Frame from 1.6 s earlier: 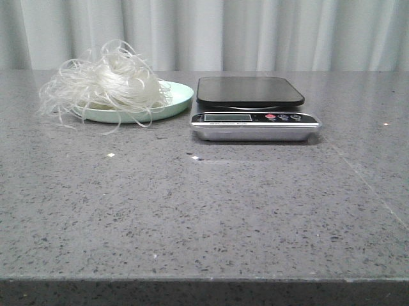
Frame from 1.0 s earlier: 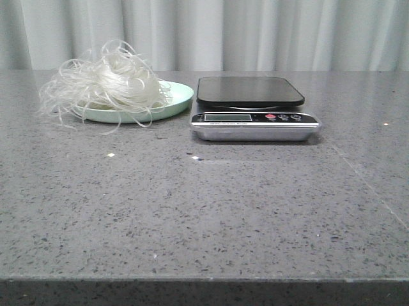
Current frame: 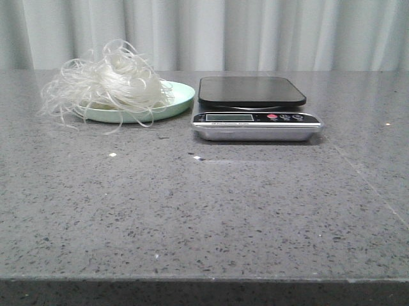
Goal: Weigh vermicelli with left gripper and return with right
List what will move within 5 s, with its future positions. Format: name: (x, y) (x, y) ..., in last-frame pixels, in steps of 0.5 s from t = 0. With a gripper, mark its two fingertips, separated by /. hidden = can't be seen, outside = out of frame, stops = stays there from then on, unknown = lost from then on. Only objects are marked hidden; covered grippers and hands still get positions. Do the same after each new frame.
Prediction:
white vermicelli bundle: (107, 85) (107, 85) (107, 85) (107, 86) (107, 88) (146, 73) (244, 32) (243, 65) stops
left gripper: outside outside outside outside outside (89, 70)/(118, 73) outside (216, 24)/(270, 20) outside outside outside

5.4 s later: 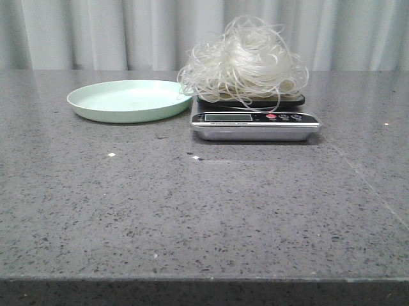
white vermicelli bundle: (243, 65) (243, 65) (243, 65) (244, 65) (244, 67) (244, 69) (216, 65) (151, 51) (121, 72) (118, 87) (118, 87)
right gripper: outside outside outside outside outside outside (198, 50)/(239, 44) (142, 25)/(174, 25) (114, 18)/(153, 23) outside outside

